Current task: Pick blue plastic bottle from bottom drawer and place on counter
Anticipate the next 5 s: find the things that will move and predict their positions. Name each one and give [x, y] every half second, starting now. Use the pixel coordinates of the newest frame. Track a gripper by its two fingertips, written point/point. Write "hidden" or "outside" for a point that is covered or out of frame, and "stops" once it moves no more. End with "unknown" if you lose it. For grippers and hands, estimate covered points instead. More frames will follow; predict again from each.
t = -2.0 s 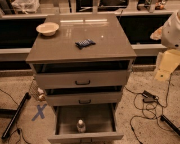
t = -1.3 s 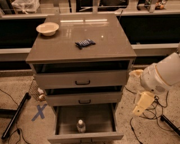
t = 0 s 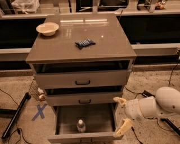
robot gripper: [114, 99]/[114, 136] [111, 99]/[112, 135] [101, 101]/[100, 134] [92, 105]/[91, 137] [89, 105]/[88, 136] [86, 105]/[84, 133] [86, 109]/[83, 134] [86, 111]/[83, 135] [85, 112]/[80, 135] [82, 117]/[78, 131] [82, 119]/[78, 129]

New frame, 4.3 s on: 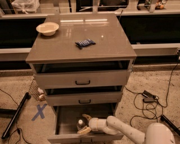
clear plastic bottle with white cap: [81, 126] [81, 126] [81, 125] [86, 122] [95, 118] [102, 114] [103, 113] [112, 109] [122, 101] [130, 95] [132, 95]
robot gripper: [83, 115]/[78, 133] [82, 119]/[78, 129] [82, 119]/[78, 129] [87, 115]/[84, 126] [96, 111]/[93, 123] [103, 107]/[101, 119] [104, 106]/[102, 118] [112, 101]/[112, 115] [122, 93]/[123, 108] [129, 85]/[130, 102] [132, 84]/[131, 100]

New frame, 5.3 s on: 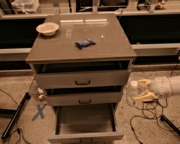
clear plastic bottle with white cap: [133, 94] [137, 83] [139, 72] [137, 57] [135, 43] [132, 34] [129, 31] [125, 31] [123, 35] stops
robot gripper: [134, 83]/[132, 99] [140, 72]/[136, 86] [142, 60]/[138, 73] [141, 46]/[137, 58] [139, 32]/[135, 42] [136, 25]/[131, 33] [132, 22]/[126, 29] [128, 23]/[122, 29] [126, 27]/[120, 33] [125, 27]/[119, 36] [124, 25]/[119, 38]

